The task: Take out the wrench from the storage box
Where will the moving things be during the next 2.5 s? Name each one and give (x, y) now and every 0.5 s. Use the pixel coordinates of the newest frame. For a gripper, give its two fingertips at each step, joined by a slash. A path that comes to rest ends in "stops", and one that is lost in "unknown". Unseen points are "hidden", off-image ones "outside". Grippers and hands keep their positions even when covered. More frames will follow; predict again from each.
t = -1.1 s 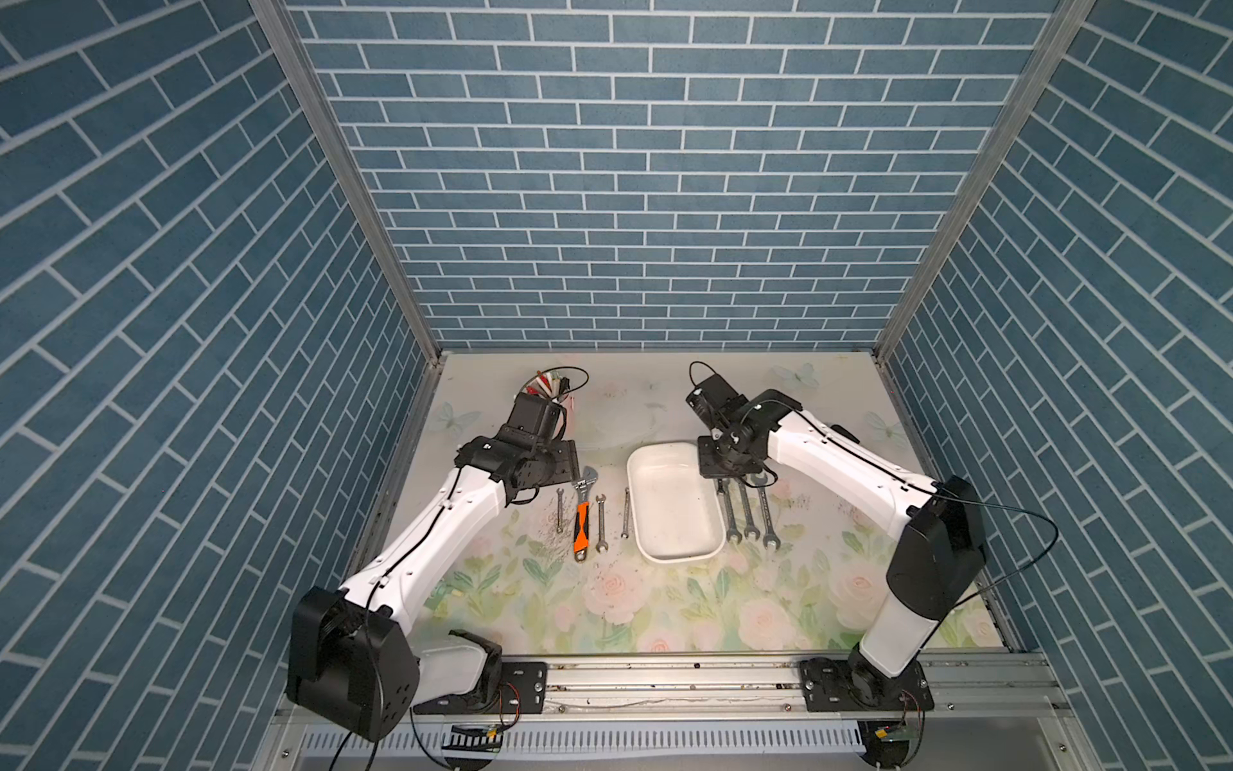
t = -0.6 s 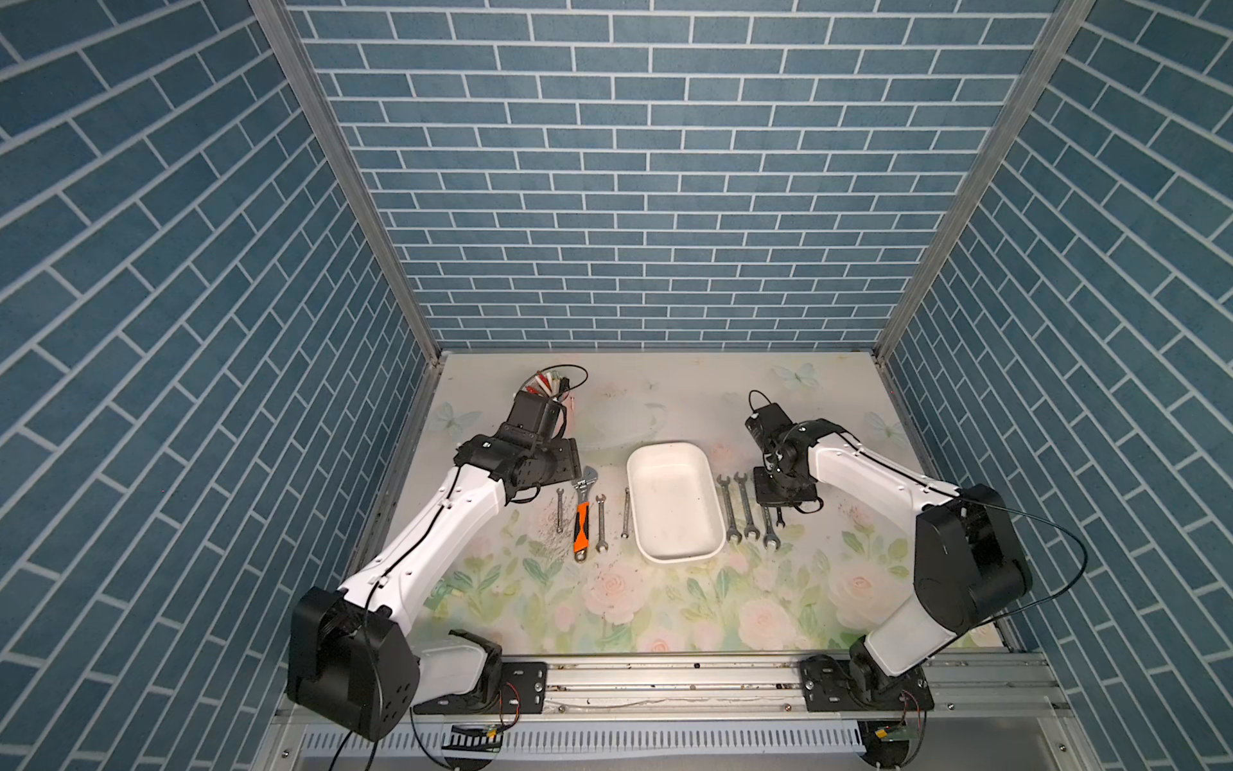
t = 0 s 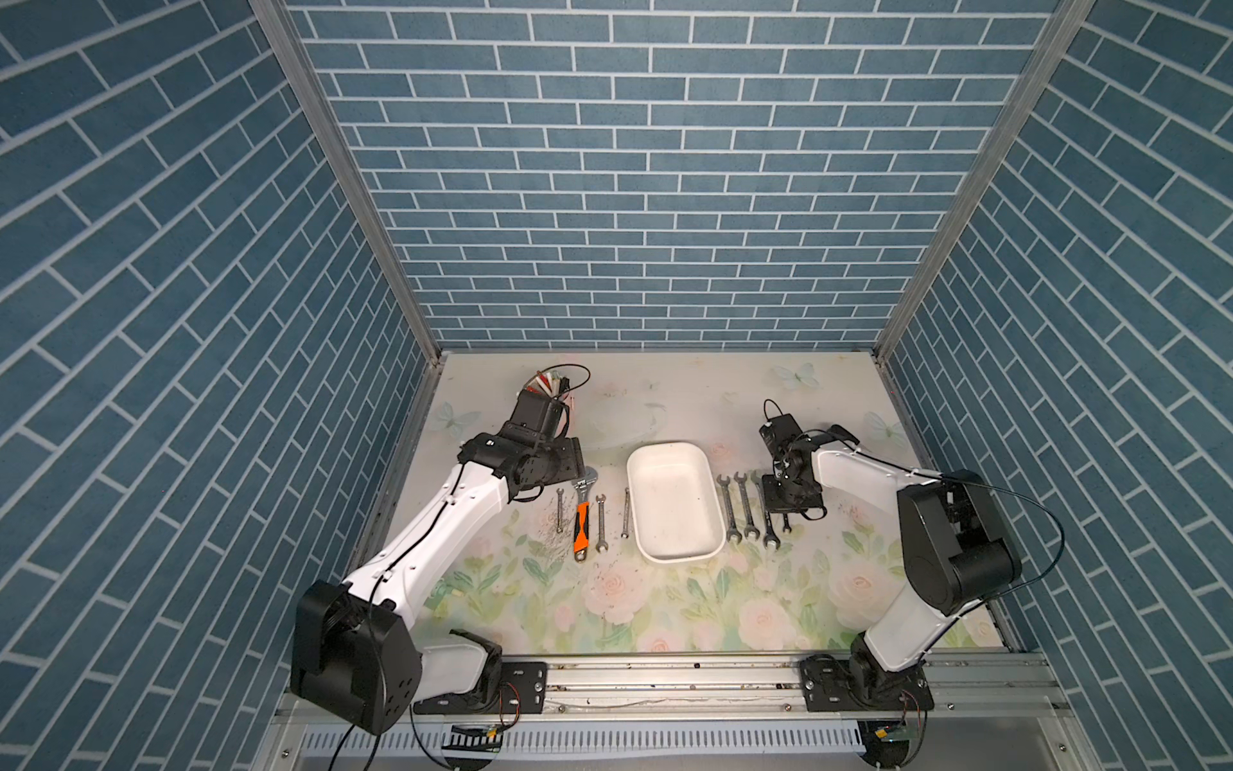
robot's left gripper: (546, 468)/(580, 461) (538, 443)/(583, 433) (472, 444)/(522, 424) (453, 464)/(501, 450) (472, 455)/(520, 449) (475, 450)/(522, 446)
robot's right gripper: (782, 507)/(786, 507) (780, 481)/(804, 481) (806, 444)/(860, 450) (828, 453)/(879, 464) (810, 455)/(859, 456) (808, 452)/(857, 452)

